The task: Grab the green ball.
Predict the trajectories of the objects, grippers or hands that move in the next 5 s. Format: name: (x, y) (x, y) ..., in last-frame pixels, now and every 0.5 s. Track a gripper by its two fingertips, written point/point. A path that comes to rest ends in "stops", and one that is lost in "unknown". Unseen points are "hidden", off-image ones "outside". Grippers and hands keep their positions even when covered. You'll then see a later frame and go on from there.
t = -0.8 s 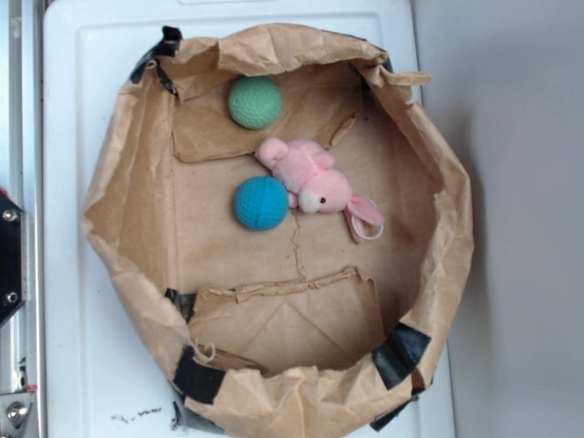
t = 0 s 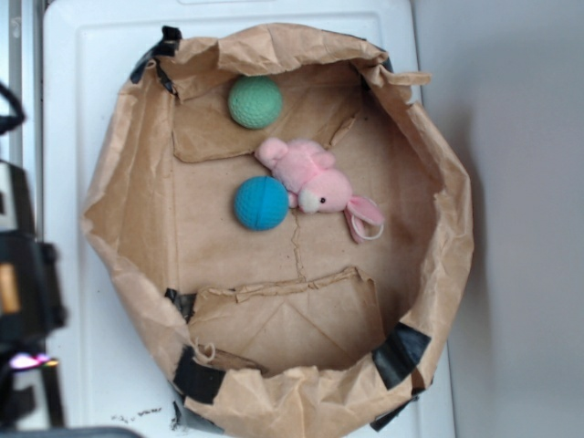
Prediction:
blue ball: (261, 203) (261, 203) (261, 203) (261, 203) hidden hidden hidden (261, 203) (261, 203) (262, 208) (263, 214)
black robot gripper: outside outside outside (376, 289)/(295, 172) (362, 263)/(286, 165) (351, 235)/(277, 157) (351, 198)/(271, 141) (351, 162)/(266, 126) (345, 122)/(249, 108) (347, 96)/(246, 91) (354, 82)/(253, 80)

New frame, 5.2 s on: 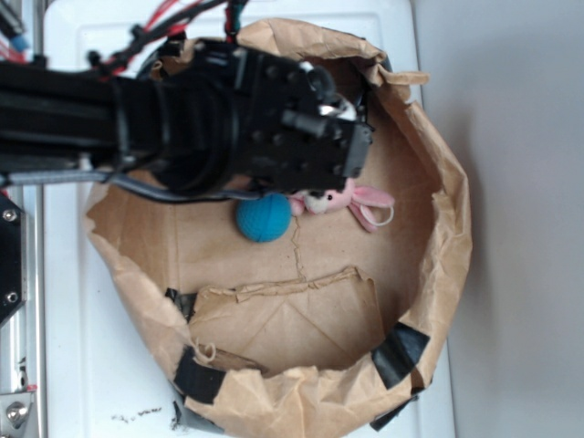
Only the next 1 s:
blue ball: (264, 215) (261, 231) (264, 253)
pink plush bunny: (318, 184) (315, 189) (306, 196)
black robot gripper: (356, 78)/(255, 78) (332, 97)/(236, 85) (316, 112)/(224, 91)

